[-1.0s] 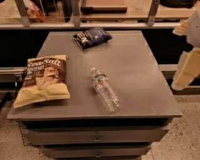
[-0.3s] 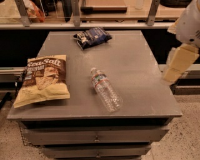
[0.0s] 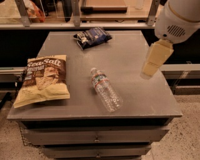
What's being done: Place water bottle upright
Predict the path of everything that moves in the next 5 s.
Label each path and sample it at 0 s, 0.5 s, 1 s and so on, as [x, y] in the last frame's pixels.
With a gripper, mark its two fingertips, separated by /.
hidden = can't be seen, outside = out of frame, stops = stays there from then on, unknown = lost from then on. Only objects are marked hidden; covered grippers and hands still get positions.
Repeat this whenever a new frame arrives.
clear plastic water bottle: [106, 90] [106, 90] [106, 90] [106, 90] [106, 90] [106, 90] [106, 91] [110, 85] [116, 69] [119, 50] [118, 42]
robot gripper with yellow fingers: [144, 77]/[157, 32] [120, 72]/[145, 37] [103, 74]/[140, 49] [91, 79]/[133, 59] [80, 84]/[123, 68] [81, 87]/[117, 73] [91, 84]/[107, 77] [95, 79]/[110, 71] [102, 63]/[116, 55] [104, 43]/[114, 36] [105, 33]/[113, 26]

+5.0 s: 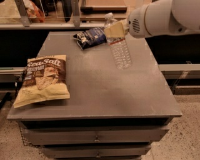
clear plastic water bottle: [118, 42] [124, 43] [130, 43] [123, 40] [126, 48] [129, 53] [129, 54] [129, 56] [129, 57] stops
robot gripper with yellow fingers: [105, 33]/[113, 26] [116, 34]/[123, 27] [126, 34]/[134, 28] [118, 33]/[127, 26] [122, 41]/[131, 33] [125, 45]/[134, 38] [127, 47]/[136, 40] [127, 50]/[136, 42] [127, 51]/[137, 43] [130, 60]/[139, 40] [132, 68]/[142, 38]

